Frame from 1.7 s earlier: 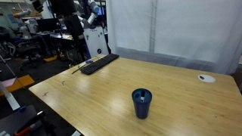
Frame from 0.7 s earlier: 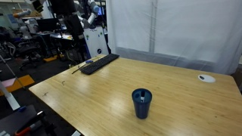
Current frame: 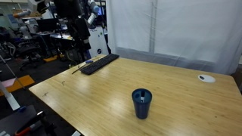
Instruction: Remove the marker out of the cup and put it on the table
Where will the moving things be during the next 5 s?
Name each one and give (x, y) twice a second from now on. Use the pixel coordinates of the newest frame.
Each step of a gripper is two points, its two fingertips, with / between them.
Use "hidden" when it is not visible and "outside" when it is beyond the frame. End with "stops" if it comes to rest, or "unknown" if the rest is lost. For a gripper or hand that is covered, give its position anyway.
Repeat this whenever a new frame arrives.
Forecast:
gripper: (89, 48)/(81, 46) (101, 56)/(88, 54) (117, 62)/(98, 61) (123, 69)/(101, 67) (133, 69)/(112, 67) (137, 73)/(115, 70) (142, 77)/(120, 75) (149, 83)/(127, 80) (153, 91)/(132, 87) (151, 96)/(134, 93) (148, 94)/(133, 92)

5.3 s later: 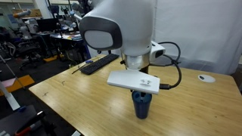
black and white marker: (142, 102) hidden (144, 104) (146, 104) (149, 105) (150, 105) (150, 105) (150, 105) hidden hidden hidden
dark blue plastic cup: (142, 103) (143, 104) (144, 105) (146, 105) (149, 106) (150, 106) stops
gripper: (145, 93)/(132, 91) (144, 100)/(132, 98) (147, 96)/(133, 94) (147, 95)/(141, 93) (153, 93)/(145, 92) (153, 94)/(145, 93) (151, 99)/(143, 97) (158, 98)/(146, 95) (157, 102)/(147, 99) (153, 102)/(149, 101) (155, 101)/(151, 99)

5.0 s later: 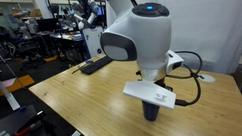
black and white marker: hidden (154, 99) (151, 79) (130, 77) (117, 86) (117, 92) (118, 93) (120, 95) (121, 98) stops
gripper: (155, 101)/(151, 99) (158, 95)/(154, 93) (158, 67)/(153, 67) (134, 70)/(130, 69) (120, 79)/(116, 78) (122, 85)/(119, 84) (121, 87)/(118, 86) (123, 89)/(120, 88) (128, 89)/(119, 87) (134, 82)/(119, 80) (137, 68)/(121, 66)

